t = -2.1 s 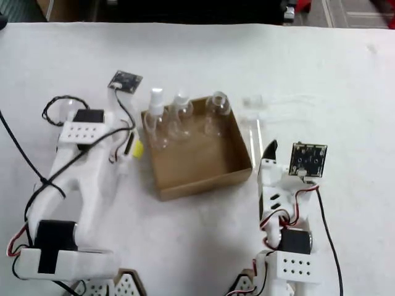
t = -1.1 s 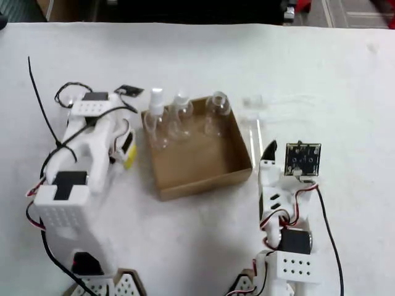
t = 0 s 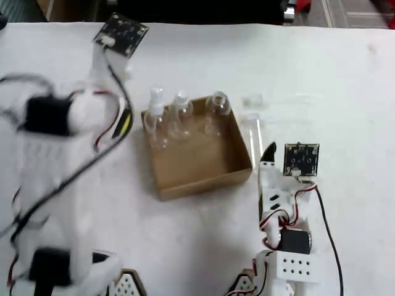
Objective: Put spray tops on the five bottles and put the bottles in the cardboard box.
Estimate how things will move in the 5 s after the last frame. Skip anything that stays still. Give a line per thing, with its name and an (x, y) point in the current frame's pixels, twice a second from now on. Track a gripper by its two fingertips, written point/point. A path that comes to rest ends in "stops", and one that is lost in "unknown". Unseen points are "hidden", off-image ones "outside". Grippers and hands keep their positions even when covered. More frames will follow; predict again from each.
white spray top: hidden hidden hidden (235, 50) (232, 49) (228, 49) (228, 51) (228, 53) (226, 54) (225, 68) (225, 77)
left gripper: (114, 125)/(122, 129) (153, 96)/(164, 100) (192, 67)/(206, 72) (231, 38)/(248, 43) (227, 38)/(245, 43) (223, 39)/(241, 43) (223, 42)/(240, 45) (223, 45)/(240, 48) (222, 47)/(238, 50) (222, 59)/(237, 61) (223, 68)/(238, 72)

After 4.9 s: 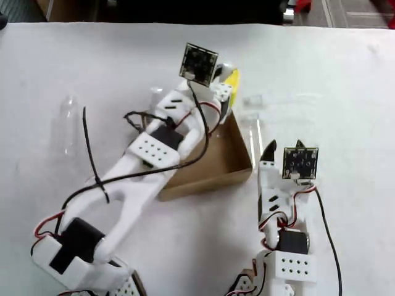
white spray top: (225, 74) (223, 90) (222, 91) hidden (218, 101) stops
left gripper: (223, 65)/(238, 68) (222, 80)/(241, 85) (220, 79)/(239, 85) (211, 75)/(232, 81) (207, 64)/(229, 69) (185, 67)/(210, 74) (110, 106)/(126, 111) (52, 132)/(64, 134) (57, 114)/(81, 115) (61, 106)/(92, 105) (62, 111)/(92, 108)

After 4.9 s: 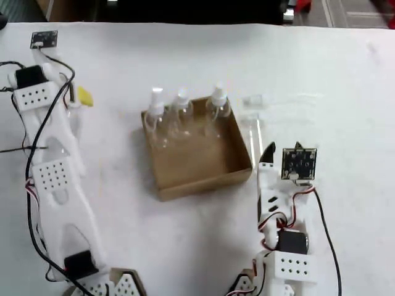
clear plastic bottle: (70, 127) (72, 126) (67, 118) (62, 109) (83, 113) (122, 125) (161, 133) (166, 134) (172, 134) (178, 132) (185, 131)
left gripper: (62, 109)/(92, 106) (65, 118)/(93, 118) (59, 110)/(86, 110) (52, 102)/(78, 101) (73, 104)/(100, 106) (111, 113)/(142, 120) (152, 120)/(182, 131) (157, 119)/(188, 130) (163, 119)/(193, 129) (171, 117)/(198, 129) (180, 116)/(202, 129)
right gripper: (273, 142)/(297, 142) (273, 142)/(297, 142) (273, 142)/(297, 142) (273, 142)/(297, 142) (273, 142)/(297, 142) (273, 142)/(297, 142) (273, 142)/(297, 142) (272, 141)/(296, 141) (272, 141)/(294, 140) (275, 137)/(292, 137) (278, 134)/(291, 134)

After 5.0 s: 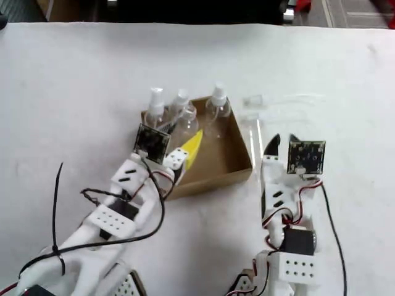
clear plastic bottle: (185, 131) (190, 133) (195, 135) (195, 143) (194, 150) (195, 151) (196, 157) (196, 161) (196, 163) stops
left gripper: (180, 116)/(202, 129) (187, 117)/(207, 132) (194, 118)/(212, 135) (191, 126)/(212, 148) (188, 132)/(212, 157) (188, 132)/(212, 157) (184, 140)/(212, 166) (177, 143)/(211, 172) (168, 136)/(205, 160) (156, 128)/(186, 141) (146, 125)/(154, 127)
right gripper: (278, 134)/(291, 134) (241, 132)/(258, 128) (204, 129)/(224, 123) (192, 123)/(213, 118) (188, 119)/(204, 115) (189, 117)/(198, 115) (192, 118)/(198, 116) (195, 119)/(200, 117) (221, 109)/(226, 108) (261, 96)/(267, 94) (285, 98)/(296, 95)

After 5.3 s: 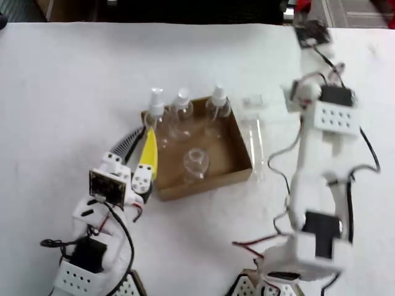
white spray top: (263, 100) (263, 100) (263, 100) (263, 100) (263, 100) (263, 100) hidden hidden hidden (362, 79) (304, 110)
left gripper: (146, 126)/(152, 127) (146, 127)/(152, 129) (146, 127)/(152, 129) (146, 127)/(152, 129) (146, 127)/(152, 129) (146, 127)/(152, 129) (146, 127)/(152, 129) (141, 128)/(147, 129) (128, 131)/(135, 133) (113, 137)/(119, 139) (106, 131)/(112, 133)
right gripper: (291, 97)/(305, 92) (264, 104)/(279, 92) (257, 109)/(271, 94) (254, 111)/(266, 95) (251, 111)/(261, 96) (264, 100)/(271, 88) (296, 70)/(305, 58) (340, 42)/(352, 33) (358, 53)/(374, 48) (353, 84)/(378, 83) (285, 110)/(320, 111)

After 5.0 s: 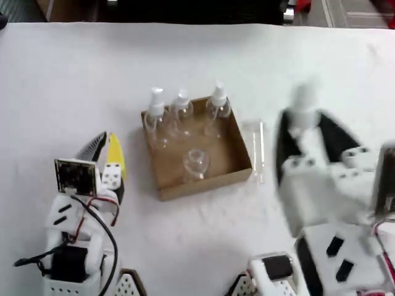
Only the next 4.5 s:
clear plastic bottle: (196, 165) (196, 165) (196, 165) (196, 165) (196, 165) (196, 165) (196, 165) (198, 166) (202, 167) (203, 168)
white spray top: (304, 110) (219, 92) (203, 90) (197, 91) (195, 95) (195, 97) (195, 104) (196, 111) (201, 126) (202, 131)
left gripper: (106, 131)/(112, 133) (109, 134)/(115, 135) (110, 134)/(116, 135) (110, 134)/(116, 135) (113, 135)/(119, 136) stops
right gripper: (285, 110)/(320, 111) (205, 94)/(230, 87) (189, 88)/(212, 83) (184, 88)/(206, 84) (183, 92)/(205, 87) (183, 94)/(204, 90) (183, 101)/(204, 96) (184, 110)/(204, 105) (190, 126)/(210, 121) (191, 132)/(211, 127)

